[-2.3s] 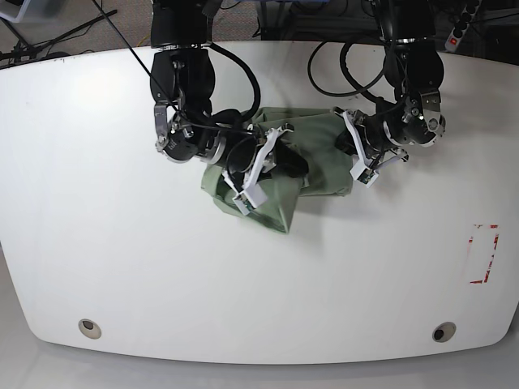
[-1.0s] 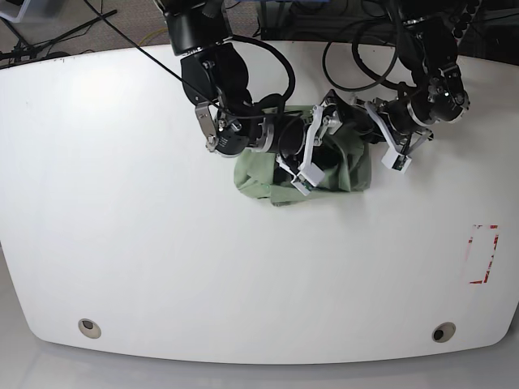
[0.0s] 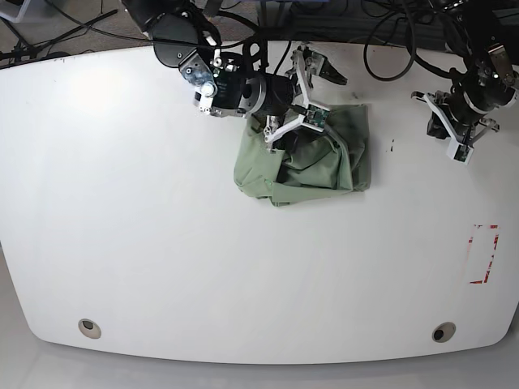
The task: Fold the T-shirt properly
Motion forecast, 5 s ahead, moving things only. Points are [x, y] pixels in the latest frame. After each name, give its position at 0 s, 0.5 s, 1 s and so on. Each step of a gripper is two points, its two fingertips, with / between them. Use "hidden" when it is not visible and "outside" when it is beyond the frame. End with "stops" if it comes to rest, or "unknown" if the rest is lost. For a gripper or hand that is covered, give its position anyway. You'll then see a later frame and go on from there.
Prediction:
green collared T-shirt: [303, 155] [303, 155] [305, 157] [313, 156] [323, 152] [323, 152] [321, 151] [321, 149] [315, 154] [314, 157] [313, 160]
robot's left gripper: [436, 142]/[431, 140] [434, 137]/[429, 135] [432, 132]/[427, 130] [422, 130]/[418, 128] [425, 131]/[420, 129] [390, 143]/[386, 140] [334, 139]/[330, 135] [370, 151]/[366, 147] [402, 207]/[398, 203] [369, 156]/[366, 152] [328, 113]/[324, 109]
robot's right gripper: [341, 91]/[322, 133] [326, 116]/[315, 138] [333, 140]/[333, 141] [387, 129]/[386, 130] [391, 114]/[376, 149] [310, 180]/[282, 209] [278, 209]/[265, 221] [278, 186]/[266, 196] [252, 171]/[240, 183] [237, 183]/[224, 196] [246, 167]/[234, 178]

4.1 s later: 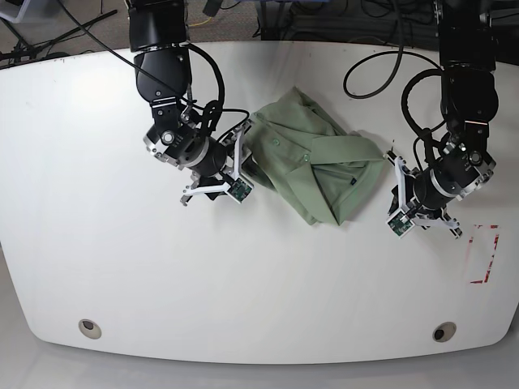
green collared T-shirt: [314, 156] [314, 158] [313, 160] [319, 159] [327, 157] stops
robot's left gripper: [397, 220]/[394, 215] [358, 140]/[355, 136] [327, 122]/[324, 119] [372, 176]/[368, 173] [396, 183]/[392, 179] [357, 149]/[353, 146] [347, 119]/[343, 116] [351, 119]/[347, 116] [375, 124]/[371, 120] [361, 151]/[356, 147] [350, 149]/[345, 146]
robot's right gripper: [250, 177]/[238, 189] [232, 176]/[219, 188] [247, 163]/[235, 174] [255, 132]/[243, 144] [265, 138]/[253, 150] [257, 160]/[245, 172] [297, 184]/[285, 196] [315, 182]/[304, 191] [295, 216]/[283, 225] [287, 190]/[275, 202] [291, 156]/[280, 166]

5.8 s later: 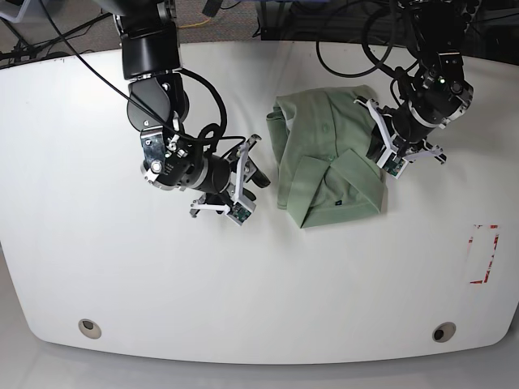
green collared T-shirt: [329, 156] [329, 156] [329, 156] [359, 168] [435, 154] [504, 137] stops
robot's left gripper: [375, 165]/[371, 162] [348, 198]/[328, 190] [338, 180]/[318, 178] [360, 171]/[341, 168] [480, 162]/[463, 158] outside/[508, 169] [454, 221]/[435, 215] [403, 173]/[381, 168] [384, 75]/[363, 71] [388, 7]/[368, 4] outside
robot's right gripper: [264, 185]/[252, 196] [252, 189]/[239, 200] [211, 196]/[197, 203] [209, 192]/[196, 199] [210, 195]/[196, 202] [216, 194]/[202, 201] [195, 207]/[180, 213] [155, 158]/[139, 161] [155, 76]/[139, 78] outside outside

